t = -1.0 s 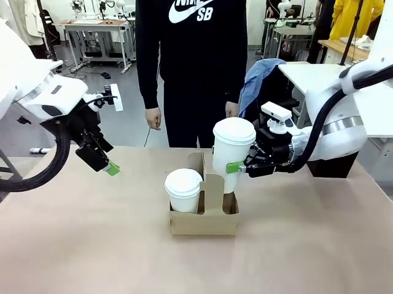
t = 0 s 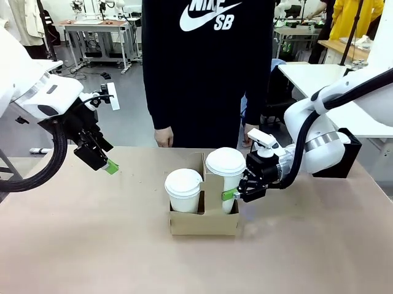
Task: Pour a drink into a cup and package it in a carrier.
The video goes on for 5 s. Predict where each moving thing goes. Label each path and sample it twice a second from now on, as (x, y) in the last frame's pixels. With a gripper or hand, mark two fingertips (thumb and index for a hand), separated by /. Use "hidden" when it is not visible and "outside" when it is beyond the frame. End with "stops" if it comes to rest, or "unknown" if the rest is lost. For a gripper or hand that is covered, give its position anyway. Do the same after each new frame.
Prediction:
white lidded paper cup: (225, 181) (224, 190) (225, 195) (225, 195) (225, 195) (225, 195) (225, 195) (225, 195) (225, 195) (226, 193) (230, 183)
white lidded paper cup: (185, 198) (185, 198) (185, 198) (185, 198) (185, 198) (185, 198) (185, 198) (185, 198) (185, 198) (186, 195) (192, 181)
brown cardboard cup carrier: (204, 203) (204, 203) (204, 203) (204, 203) (204, 203) (204, 203) (204, 203) (204, 203) (204, 203) (204, 201) (206, 191)
right gripper: (222, 197)/(219, 178) (222, 206)/(218, 187) (227, 211)/(215, 185) (246, 199)/(233, 174) (264, 186)/(251, 164) (290, 188)/(283, 168) (318, 192)/(318, 177) (330, 194)/(332, 180) stops
hand on the left: (171, 146)/(167, 151) (161, 155)/(157, 160) (170, 157)/(166, 162) (178, 153)/(174, 158) (186, 150)/(181, 154) (187, 148)/(182, 153) (185, 147)/(181, 153) (186, 144)/(182, 149) (196, 137)/(189, 143) (212, 160)/(202, 165) (223, 153)/(215, 157)
hand on the right: (247, 143)/(249, 147) (243, 144)/(246, 149) (247, 146)/(251, 151) (251, 147)/(254, 152) (255, 148)/(258, 152) (256, 148)/(259, 153) (255, 149)/(259, 154) (255, 149)/(259, 154) (256, 148)/(259, 153) (254, 145)/(257, 148) (246, 135)/(244, 140)

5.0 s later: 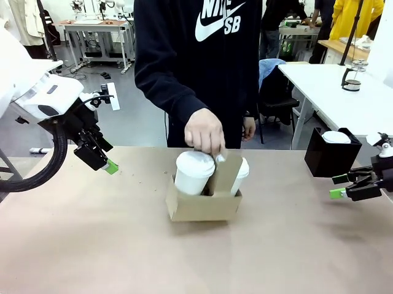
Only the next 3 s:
white lidded paper cup: (230, 183) (242, 153) hidden (326, 71) (346, 79) (357, 81) (358, 81)
white lidded paper cup: (192, 181) (242, 126) (304, 79) (347, 71) (366, 76) (375, 79) hidden
brown cardboard cup carrier: (206, 191) (246, 134) (297, 86) (335, 77) (355, 81) (364, 83) (364, 83)
hand on the left: (223, 153)/(215, 157) (259, 91)/(253, 97) (309, 50)/(304, 56) (346, 50)/(341, 53) (370, 58)/(367, 61) (381, 64)/(376, 66) (337, 86)/(332, 92)
hand on the right: (246, 135)/(244, 140) outside (242, 115)/(241, 120) outside outside outside outside

